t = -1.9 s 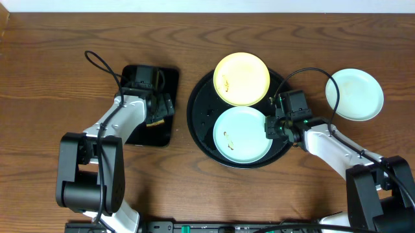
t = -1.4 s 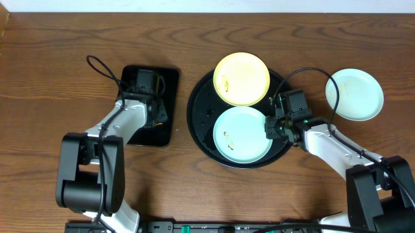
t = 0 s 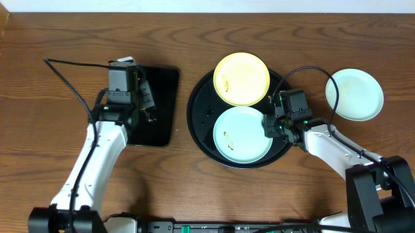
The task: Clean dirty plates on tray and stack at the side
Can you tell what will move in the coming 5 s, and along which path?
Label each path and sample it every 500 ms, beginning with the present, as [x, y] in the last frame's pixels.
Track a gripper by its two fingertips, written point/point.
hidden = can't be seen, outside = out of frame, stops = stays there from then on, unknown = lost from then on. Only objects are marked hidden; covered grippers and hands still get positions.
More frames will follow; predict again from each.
yellow and green sponge: [140, 104] [136, 101] [136, 99] [164, 108] [208, 118] [226, 128] [227, 130] [227, 130] [228, 129] [227, 134] [230, 134]
robot's left gripper: [136, 89]/[138, 88] [129, 84]/[131, 84] [134, 89]/[136, 89] [157, 88]/[159, 88] [214, 106]/[215, 107] [230, 118]/[231, 119] [229, 120]/[230, 121] [229, 122]/[231, 122] [230, 122]/[232, 123] [229, 128]/[230, 129] [233, 130]/[234, 130]

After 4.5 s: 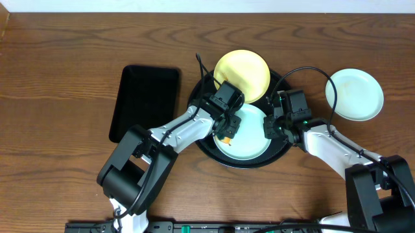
yellow and green sponge: [227, 134] [230, 134] [235, 137] [242, 143] [211, 111] [207, 117] [230, 131] [241, 135] [241, 132] [242, 129] [237, 123]
robot's left gripper: [229, 128]/[230, 129] [233, 130]/[234, 130] [235, 133]/[237, 133] [245, 143]/[247, 143] [217, 90]/[218, 89] [201, 113]/[202, 113] [244, 129]/[245, 129] [248, 136]/[250, 136] [240, 133]/[241, 133] [233, 128]/[234, 129] [225, 122]/[226, 123]

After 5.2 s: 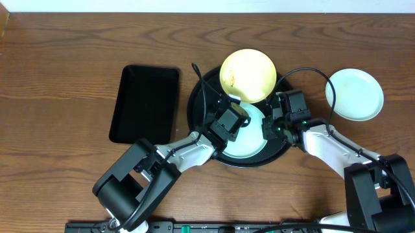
yellow and green sponge: [235, 121] [224, 110] [228, 115] [231, 121] [231, 121] [233, 124] [234, 126] [227, 119] [210, 98] [191, 90] [168, 104]
robot's left gripper: [225, 115]/[226, 116] [220, 88]/[222, 88] [236, 113]/[238, 114] [234, 120]/[235, 121] [234, 113]/[235, 114] [237, 117]/[239, 118] [237, 121]/[238, 122] [231, 119]/[232, 120] [229, 108]/[230, 109] [176, 79]/[178, 79] [135, 108]/[136, 107]

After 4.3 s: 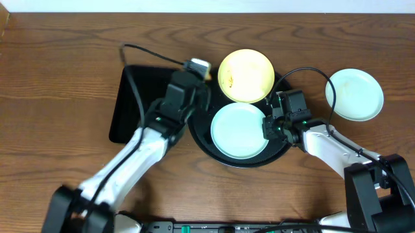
yellow and green sponge: [200, 85] [177, 98] [154, 112] [141, 120] stops
light blue plate: [240, 131] [240, 131] [241, 131] [243, 129] [249, 110] [263, 99] [297, 92] [368, 84] [363, 89] [357, 93] [356, 94]
robot's left gripper: [201, 79]/[202, 79] [138, 97]/[140, 97] [128, 112]/[150, 107] stops
robot's right gripper: [267, 124]/[267, 124] [266, 125]/[270, 124] [264, 125]/[273, 124] [271, 124]/[271, 124] [290, 82]/[290, 82] [274, 85]/[274, 85] [330, 64]/[330, 64] [393, 94]/[399, 97] [318, 69]/[337, 71] [255, 81]/[274, 78] [266, 82]/[266, 82]

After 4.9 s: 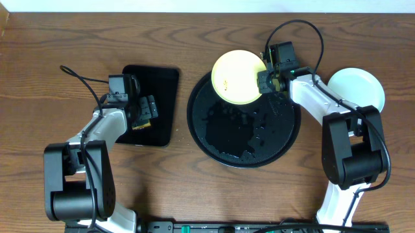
yellow plate: [239, 77] [241, 89] [243, 102] [244, 103] [245, 104] [246, 106] [246, 106] [246, 105] [252, 101] [252, 104] [252, 106]
robot's right gripper: [265, 80]/[267, 80] [272, 104]/[272, 104] [264, 92]/[272, 90] [268, 98]/[268, 98] [276, 100]/[276, 100] [262, 109]/[277, 109] [261, 95]/[270, 91] [266, 94]/[266, 94] [281, 97]/[281, 97] [274, 107]/[281, 109] [275, 106]/[282, 106]

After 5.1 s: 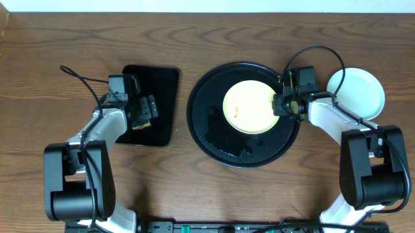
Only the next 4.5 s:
robot's left gripper: [127, 113]/[152, 107] [127, 113]/[152, 107] [130, 120]/[154, 114] [132, 110]/[149, 106] [136, 104]/[154, 101] [142, 112]/[148, 110] [137, 125]/[150, 122] [136, 124]/[155, 119] [137, 117]/[156, 112] [137, 116]/[155, 112]

